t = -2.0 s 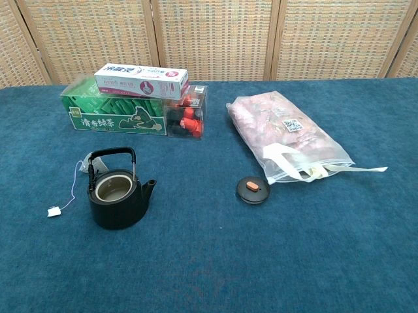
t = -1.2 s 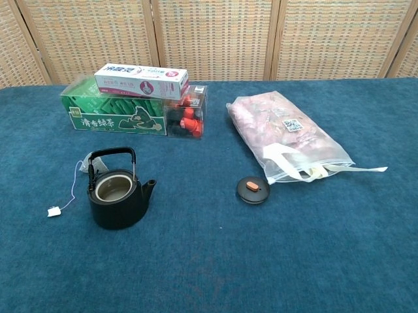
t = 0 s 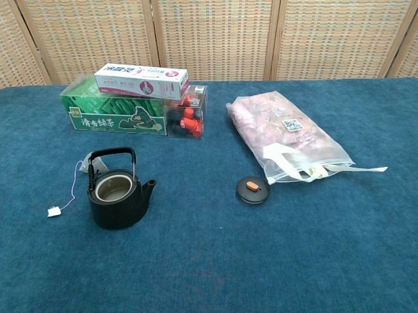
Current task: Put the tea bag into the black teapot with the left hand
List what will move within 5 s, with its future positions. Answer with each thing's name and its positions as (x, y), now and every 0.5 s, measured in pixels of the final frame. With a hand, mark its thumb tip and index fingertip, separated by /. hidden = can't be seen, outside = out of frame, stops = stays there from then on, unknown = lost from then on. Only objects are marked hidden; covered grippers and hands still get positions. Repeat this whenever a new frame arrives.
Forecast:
white tea bag: (93, 166) (93, 166) (93, 166) (93, 166) (93, 166) (93, 166) (93, 166) (93, 166) (93, 166) (92, 170) (67, 221)
left robot hand: outside (0, 200)/(9, 186) (19, 203)/(30, 190) (35, 207)/(46, 196) (45, 211)/(54, 203) (48, 214)/(57, 206) (49, 219)/(55, 209) (55, 219)/(59, 213) (56, 209)/(58, 206) (48, 181)/(52, 177) (37, 132)/(41, 130)

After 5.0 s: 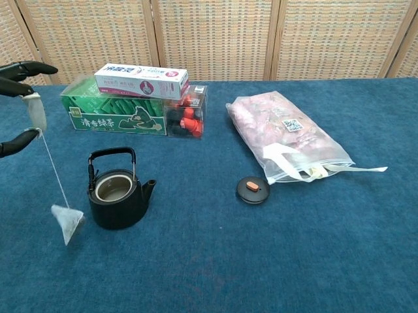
white tea bag: (67, 221) (77, 197) (119, 189) (105, 185) (111, 186) stops
left robot hand: (37, 132)/(41, 130) (58, 112)/(63, 110) (66, 104)/(69, 102) (67, 108)/(70, 106) (61, 132)/(64, 130) (41, 170)/(46, 166) (28, 193)/(53, 176) (12, 200)/(53, 149) (1, 210)/(45, 132) (8, 191)/(68, 129) (35, 188)/(93, 163)

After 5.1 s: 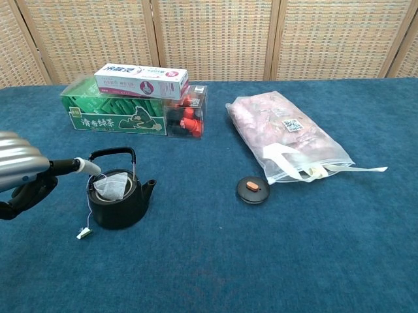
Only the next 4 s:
left robot hand: (42, 187)/(99, 171) (59, 199)/(112, 190) (69, 203)/(114, 195) (64, 193)/(112, 185) (69, 193)/(114, 188) (67, 189)/(112, 183) (48, 178)/(99, 161) (0, 166)/(57, 117) outside

